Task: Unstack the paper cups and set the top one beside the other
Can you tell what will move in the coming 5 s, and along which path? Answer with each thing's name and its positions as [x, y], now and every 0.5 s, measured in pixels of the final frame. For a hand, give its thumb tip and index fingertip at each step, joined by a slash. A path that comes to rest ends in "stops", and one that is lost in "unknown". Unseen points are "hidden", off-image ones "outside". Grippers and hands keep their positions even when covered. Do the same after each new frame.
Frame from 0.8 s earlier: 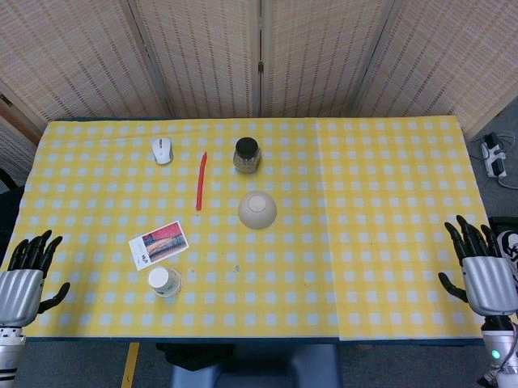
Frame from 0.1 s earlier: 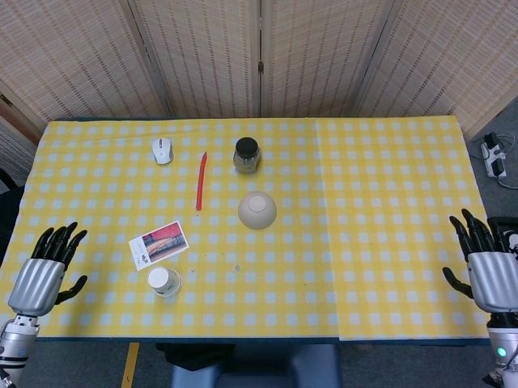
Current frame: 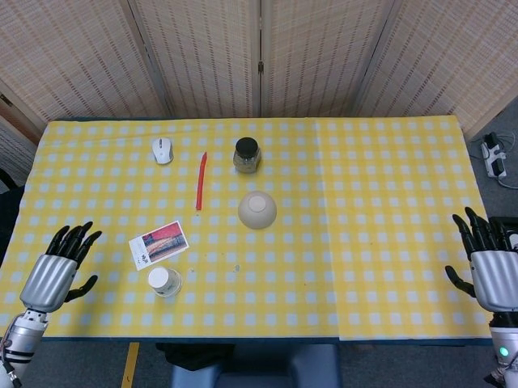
white paper cup: [164, 281] [164, 281] [164, 281] [164, 281] [164, 281] [165, 281] [165, 276] [155, 264] [140, 265] [137, 277] [140, 280]
left robot hand: [96, 276]/[100, 232] [129, 289]/[147, 248] [153, 296]/[176, 258] [157, 294]/[177, 262] [157, 291]/[174, 264] [156, 288]/[172, 266] [155, 284]/[169, 263] [144, 275]/[157, 251] [130, 276]/[143, 253] [128, 287]/[141, 264] [132, 290]/[144, 267]

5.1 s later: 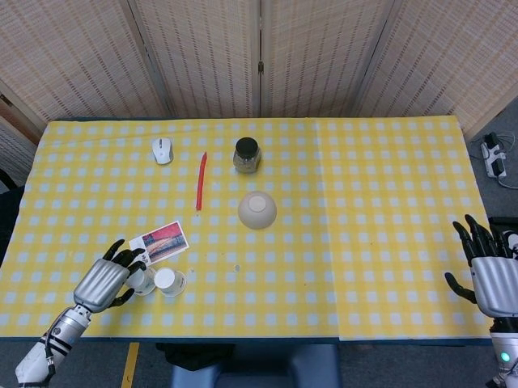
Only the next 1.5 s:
left robot hand: [133, 290]/[145, 268] [137, 291]/[149, 270] [138, 292]/[150, 270] [136, 295]/[153, 259]

